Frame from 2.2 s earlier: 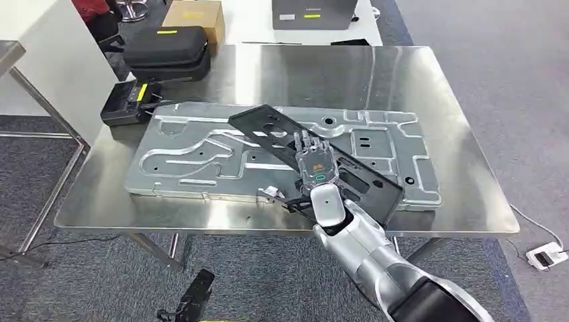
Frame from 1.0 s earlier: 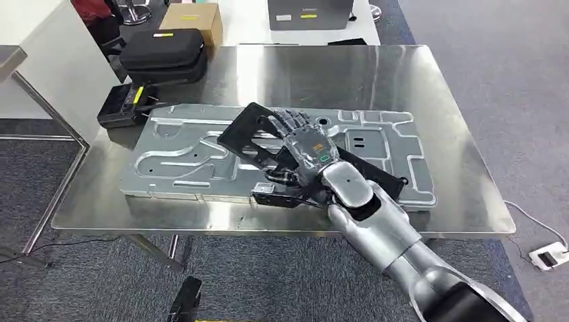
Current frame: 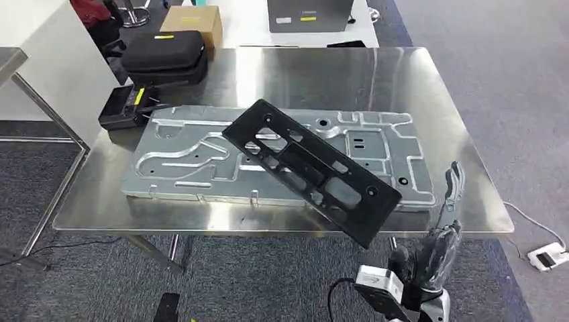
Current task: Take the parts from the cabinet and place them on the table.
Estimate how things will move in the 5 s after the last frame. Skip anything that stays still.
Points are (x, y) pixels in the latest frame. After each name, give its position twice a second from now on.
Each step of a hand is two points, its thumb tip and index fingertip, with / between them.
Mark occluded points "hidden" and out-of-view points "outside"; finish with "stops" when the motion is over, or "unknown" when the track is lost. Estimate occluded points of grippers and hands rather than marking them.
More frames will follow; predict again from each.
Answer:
black plastic license plate holder: (310, 170) (320, 165) (311, 153) (309, 142) (308, 132) (307, 120) (308, 109) (303, 98) (304, 89) (305, 81) (300, 71)
right five-fingered robot hand: (397, 250)/(449, 172) (424, 277)/(485, 188) (428, 283)/(493, 196) (440, 286)/(505, 205) (447, 286)/(511, 210) (454, 286)/(515, 216) (474, 285)/(521, 234) (492, 285)/(528, 254) outside outside outside

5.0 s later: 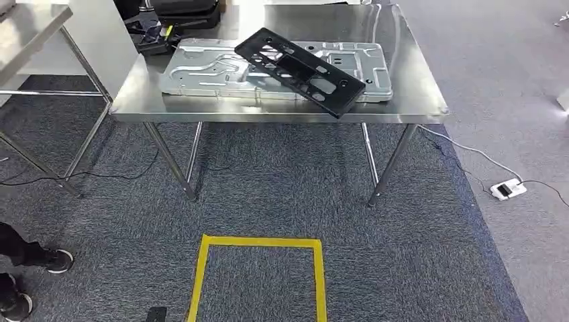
black plastic license plate holder: (300, 71) (302, 62) (304, 53) (306, 43) (307, 35) (309, 28) (306, 21) (301, 13) (281, 13) (237, 13) (189, 15)

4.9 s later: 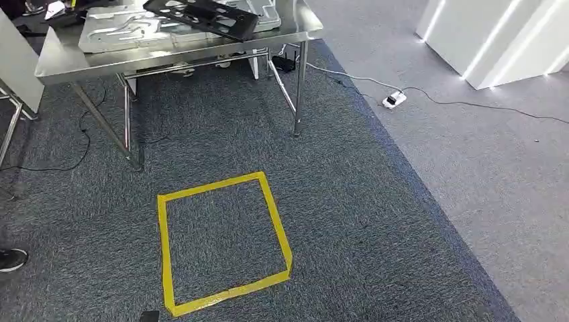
black plastic license plate holder: (201, 13) (140, 23) (84, 32) (18, 61) (2, 83) hidden hidden hidden hidden hidden hidden

